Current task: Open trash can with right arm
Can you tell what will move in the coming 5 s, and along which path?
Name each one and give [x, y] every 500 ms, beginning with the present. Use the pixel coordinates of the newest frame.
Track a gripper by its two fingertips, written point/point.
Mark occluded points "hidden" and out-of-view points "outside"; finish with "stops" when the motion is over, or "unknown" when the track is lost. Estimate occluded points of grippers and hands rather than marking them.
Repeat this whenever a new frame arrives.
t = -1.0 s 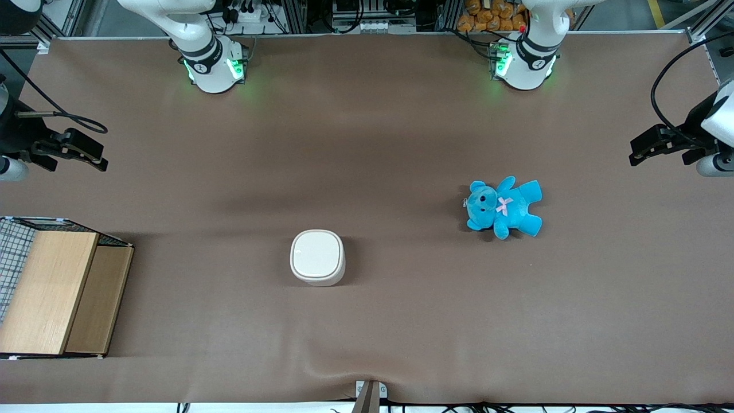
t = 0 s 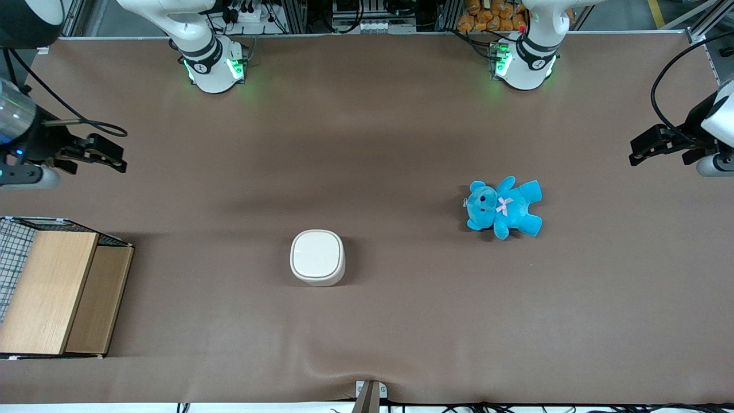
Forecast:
gripper: [80, 171]/[125, 169] [118, 193]/[161, 189] [182, 219]/[208, 217] [237, 237]/[241, 237] [280, 257]/[281, 257] [297, 260]/[297, 260] [297, 258]/[298, 258] [299, 256]/[299, 256] [299, 257]/[300, 257] [296, 254]/[297, 254] [313, 248]/[313, 248]

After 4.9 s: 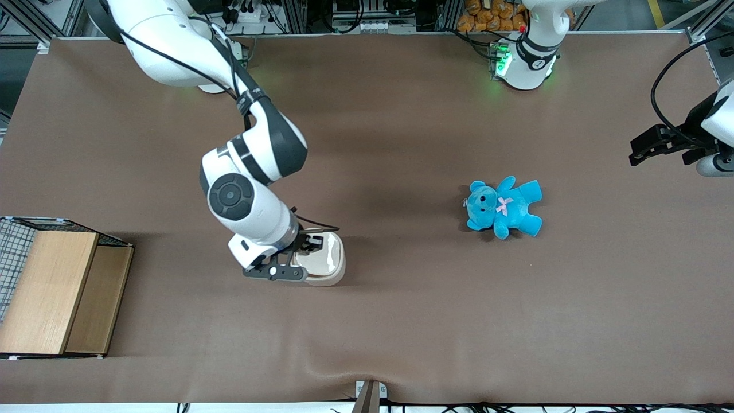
gripper: [308, 250]/[308, 250] [332, 237]/[332, 237] [334, 218]/[336, 218] [284, 206]/[312, 208] [208, 222]/[241, 215] [147, 226]/[184, 219] [93, 176]/[139, 170] [63, 151]/[110, 150] [55, 153]/[103, 153] [47, 153]/[95, 154] [48, 153]/[96, 154]

